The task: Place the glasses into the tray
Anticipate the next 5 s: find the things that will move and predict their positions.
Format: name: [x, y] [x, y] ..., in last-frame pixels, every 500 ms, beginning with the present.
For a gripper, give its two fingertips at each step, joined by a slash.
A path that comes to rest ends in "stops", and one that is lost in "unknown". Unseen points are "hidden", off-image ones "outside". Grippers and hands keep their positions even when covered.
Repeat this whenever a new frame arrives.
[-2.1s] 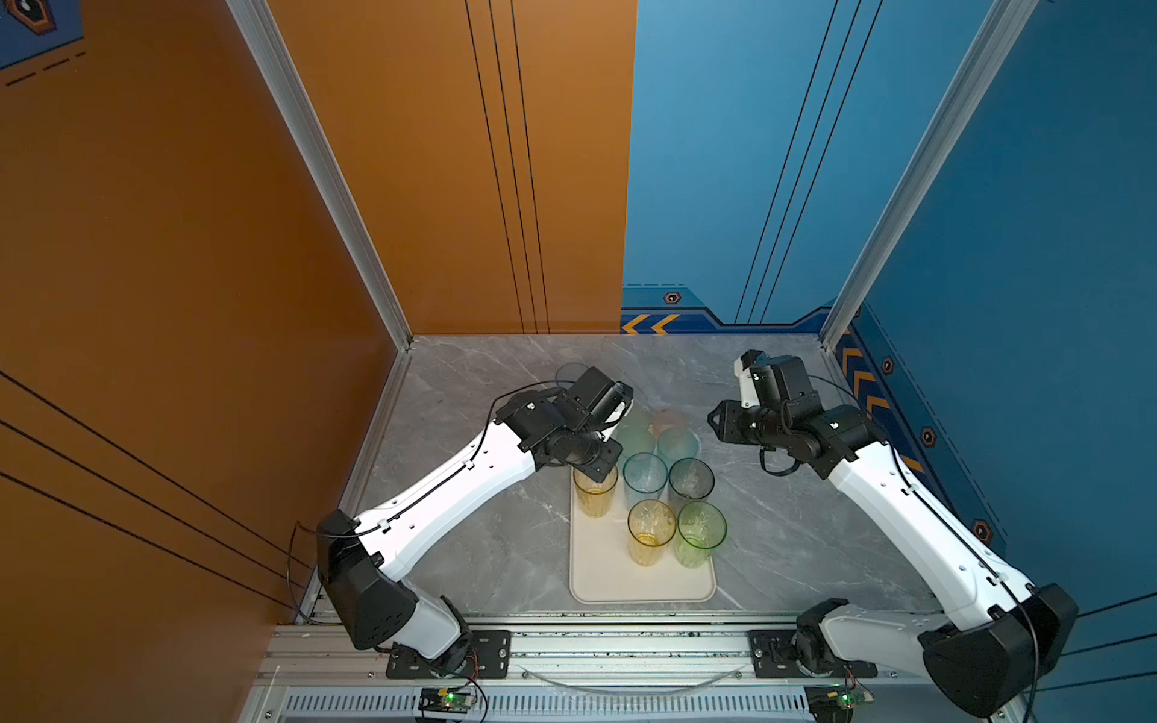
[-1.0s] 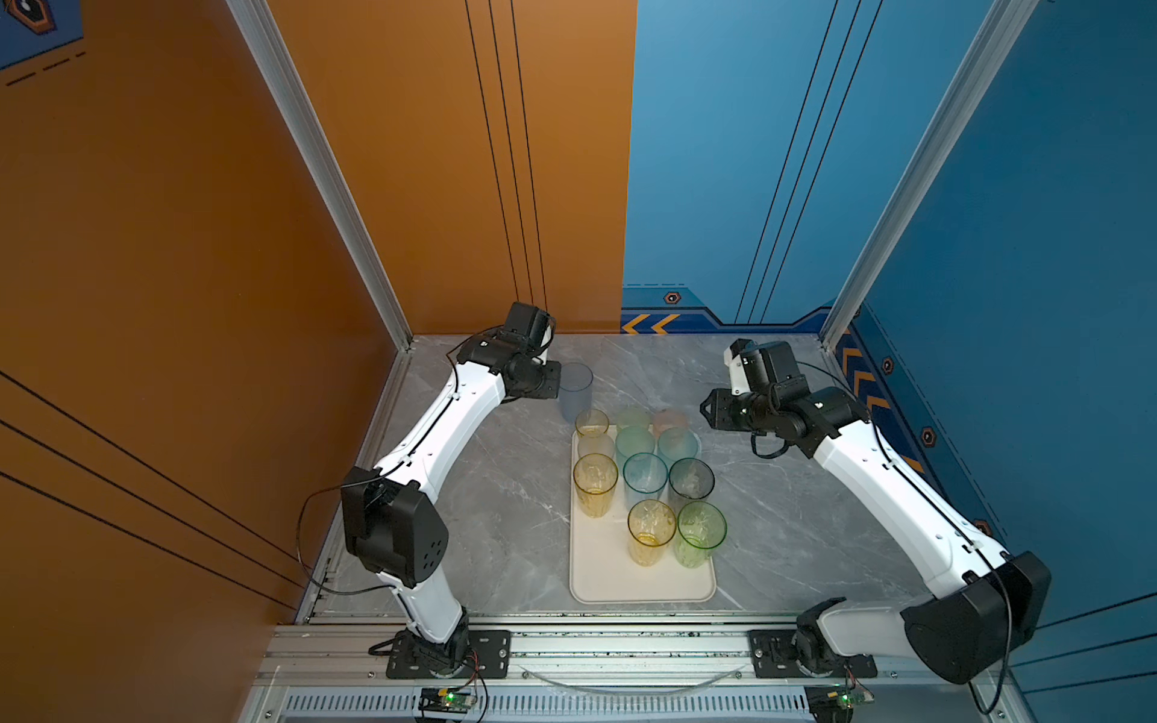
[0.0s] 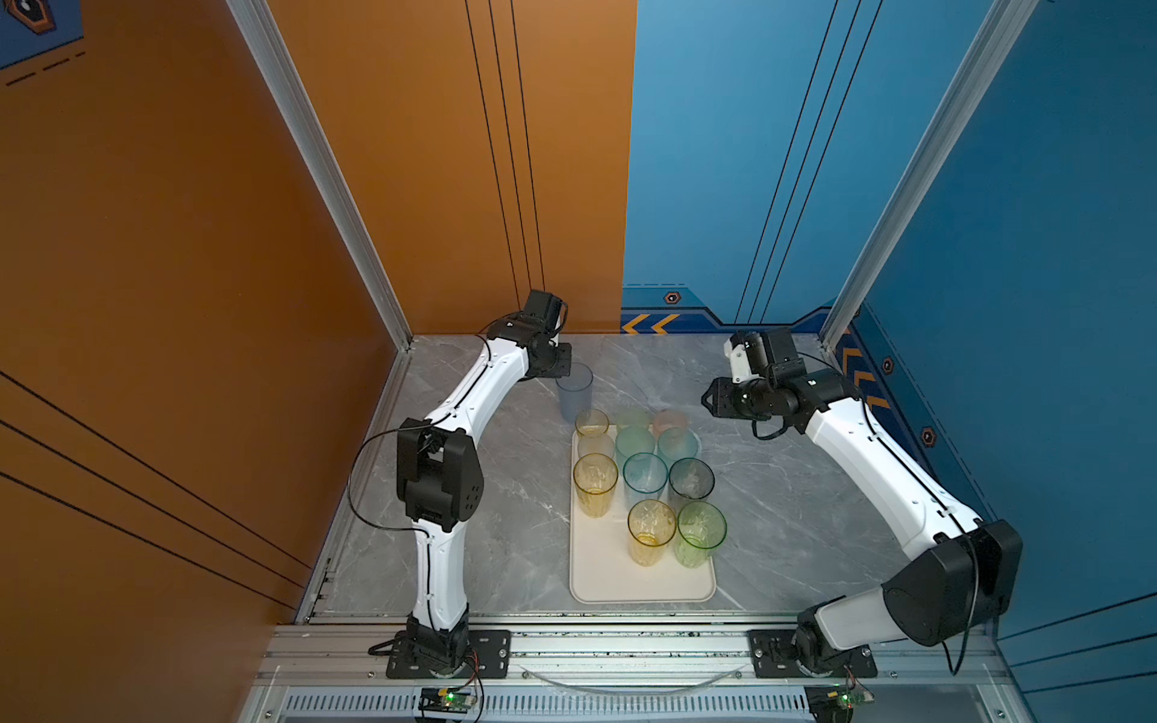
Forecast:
blue translucent glass: [575, 390] [575, 390] [575, 390] [575, 390] [575, 389] [575, 389] [575, 389] [570, 392] [549, 384] [522, 398] [530, 456]
robot's left gripper: [553, 367]/[560, 367] [554, 370]/[561, 370] [554, 369]/[561, 370] [556, 370]/[562, 371] [558, 372]/[561, 372] [559, 373]/[561, 373] [559, 373]/[561, 374] [555, 376]/[557, 376] [536, 371]/[538, 371] [495, 388]/[497, 388] [505, 440]/[507, 441]

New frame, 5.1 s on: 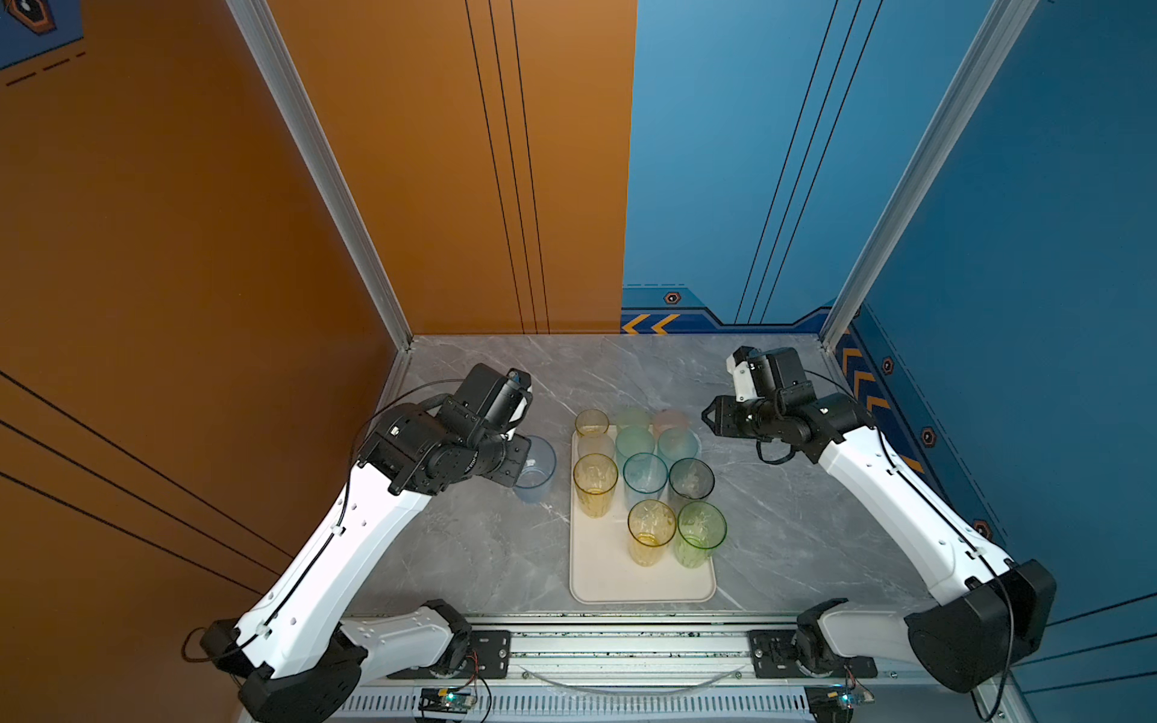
blue translucent glass: [532, 468] [566, 515] [586, 530] [597, 533] stops
robot's left gripper: [508, 450]/[511, 451] [545, 493]/[548, 494] [566, 507]/[568, 508] [577, 511]/[579, 512] stops

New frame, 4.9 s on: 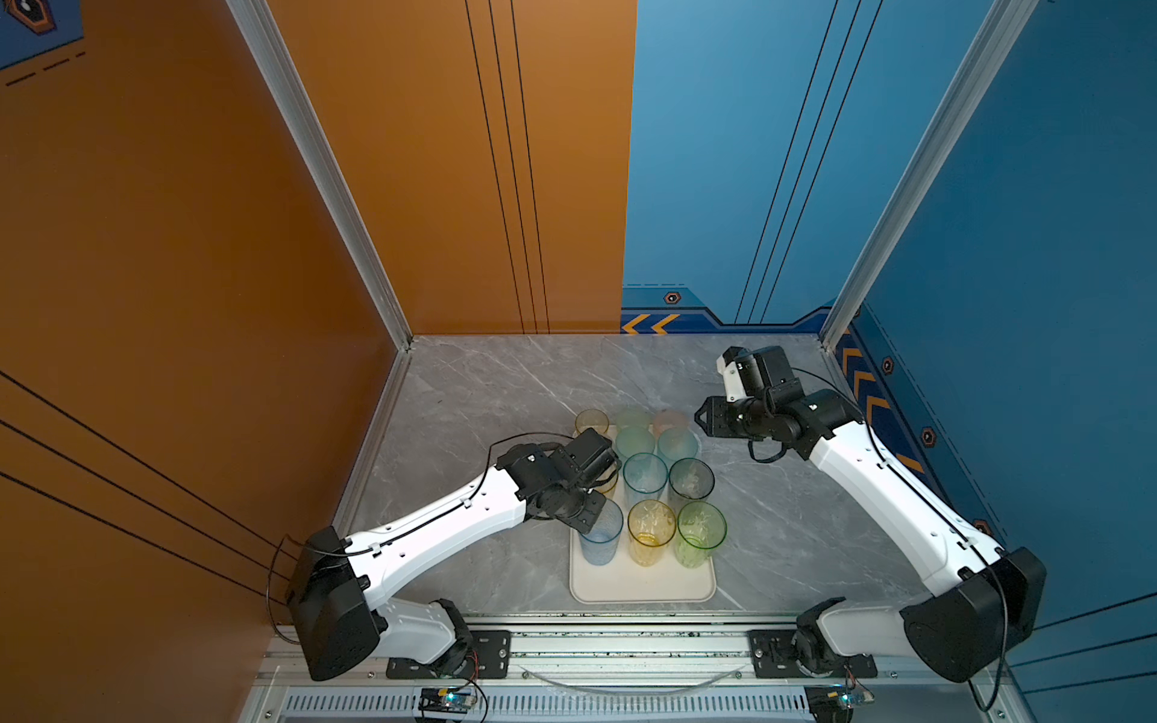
robot's left gripper: [581, 508]/[583, 509] [581, 507]/[585, 509] [580, 506]/[586, 510] [579, 505]/[587, 509] [579, 504]/[586, 508] [574, 496]/[581, 500] [542, 463]/[550, 465] [475, 428]/[497, 430] [412, 431]/[466, 422] [426, 458]/[473, 447] [445, 453]/[490, 447]

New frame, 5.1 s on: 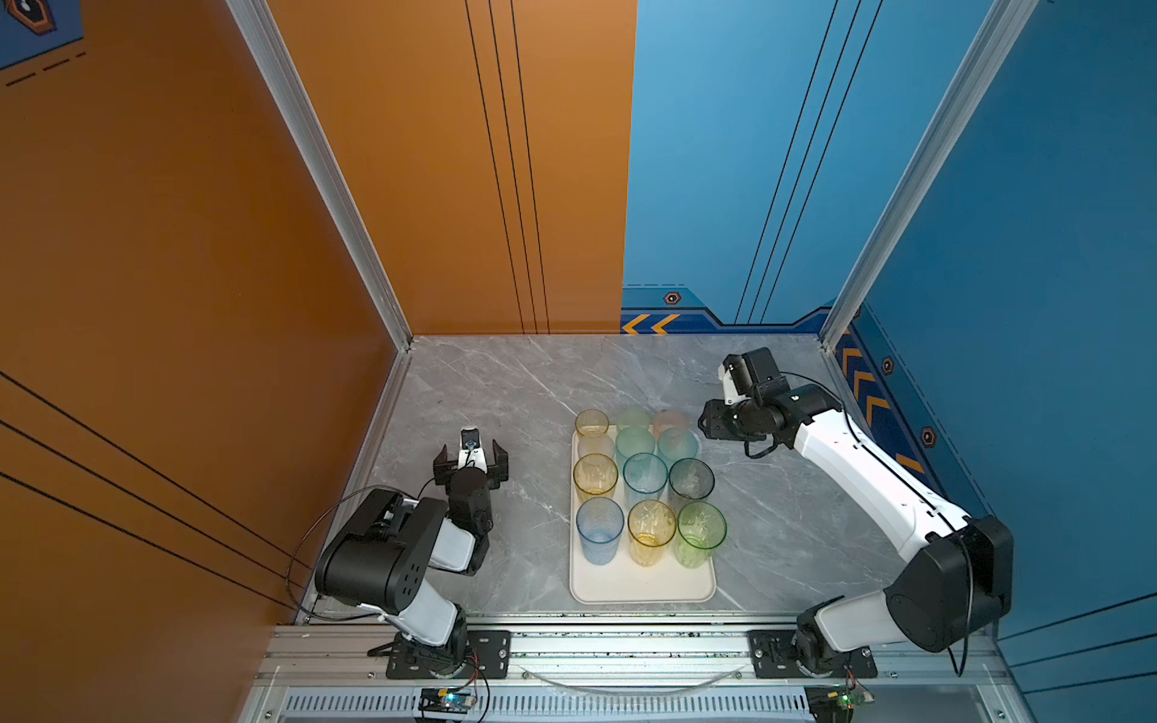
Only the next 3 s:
robot's right gripper: [701, 424]/[723, 425] [715, 416]/[740, 418] [765, 440]/[796, 444] [771, 439]/[800, 445] [769, 427]/[801, 434] [760, 428]/[806, 437] [760, 428]/[806, 437]

